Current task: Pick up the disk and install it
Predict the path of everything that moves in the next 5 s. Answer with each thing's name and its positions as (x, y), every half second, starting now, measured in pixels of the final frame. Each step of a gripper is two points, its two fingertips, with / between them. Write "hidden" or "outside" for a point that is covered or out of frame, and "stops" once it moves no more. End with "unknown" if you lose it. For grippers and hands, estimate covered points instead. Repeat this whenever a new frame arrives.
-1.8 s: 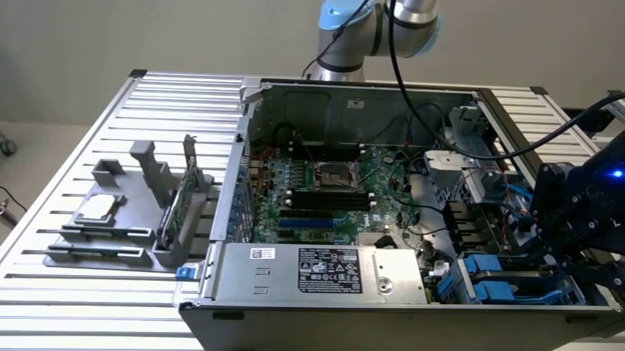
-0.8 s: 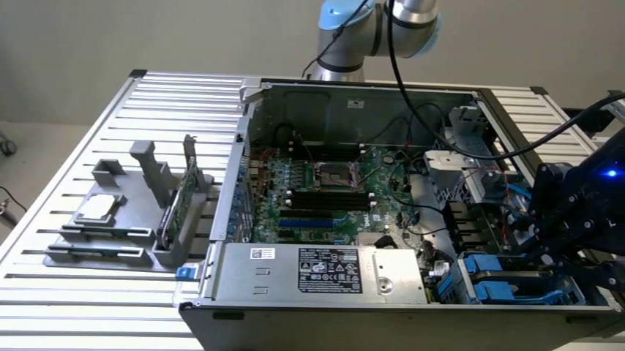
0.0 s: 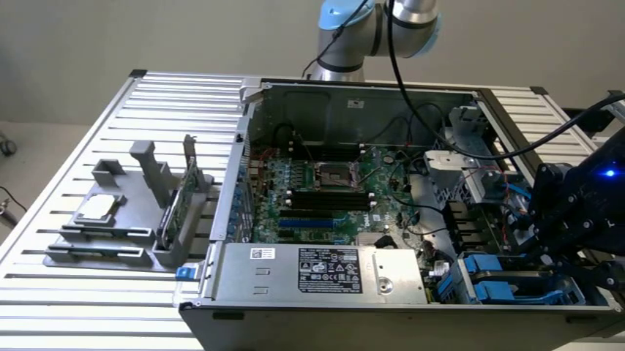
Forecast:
black SATA connector with blue cable: (522, 261) (521, 262) (520, 262) (520, 263) (520, 263) (519, 264) (519, 264) (519, 264) (523, 259) (527, 254) (530, 249)
gripper: (527, 264)/(525, 257) (528, 264)/(525, 258) (528, 264)/(525, 258) (528, 264)/(525, 258) (527, 265)/(524, 259) (526, 266)/(524, 259) (525, 266)/(523, 260) (526, 266)/(523, 260) (531, 266)/(525, 253) (536, 261)/(529, 247) (538, 256)/(531, 243)

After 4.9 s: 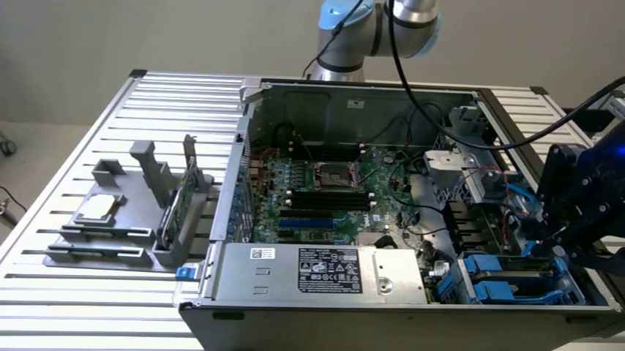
black SATA connector with blue cable: (531, 250) (526, 249) (521, 249) (516, 248) (512, 248) (507, 248) (504, 247) (504, 244) (506, 241) (512, 235) (516, 232)
gripper: (538, 257)/(532, 243) (531, 256)/(524, 242) (520, 254)/(514, 241) (507, 253)/(501, 239) (505, 252)/(499, 238) (505, 252)/(499, 238) (505, 252)/(499, 238) (504, 250)/(498, 236) (506, 245)/(501, 232) (511, 239)/(505, 226) (517, 233)/(511, 220)

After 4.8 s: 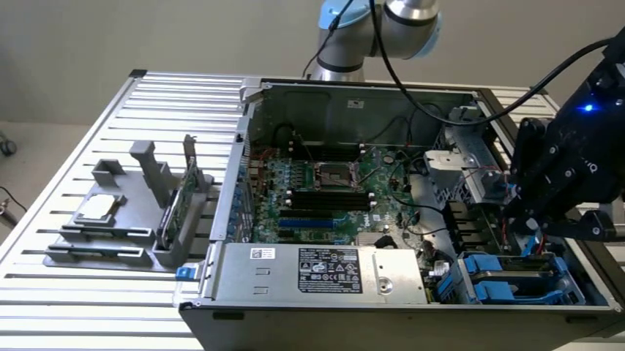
gripper: (514, 235)/(508, 222) (521, 233)/(514, 220) (525, 233)/(518, 220) (528, 233)/(522, 220) (528, 233)/(521, 220) (527, 234)/(520, 221) (526, 235)/(520, 223) (526, 236)/(520, 225) (525, 233)/(522, 228) stops

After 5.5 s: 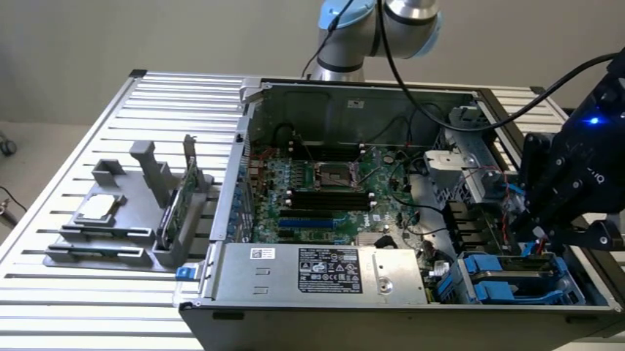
black SATA connector with blue cable: (520, 238) (518, 245) (517, 251) (516, 253) (514, 256) (514, 258) stops
gripper: (521, 241)/(518, 236) (520, 249)/(517, 243) (520, 255)/(517, 249) (518, 258)/(515, 253) stops

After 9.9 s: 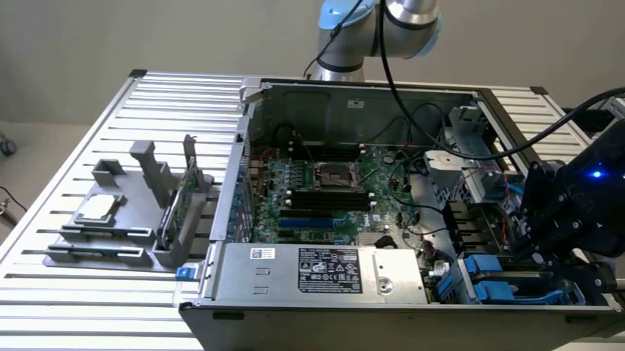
gripper: (521, 261)/(518, 255) (521, 261)/(518, 255) (520, 262)/(518, 256) (519, 263)/(517, 257) (519, 263)/(516, 257) (519, 264)/(517, 258) (519, 265)/(516, 259) (518, 267)/(515, 261) (518, 269)/(516, 262) (521, 275)/(513, 255) (518, 275)/(509, 251)

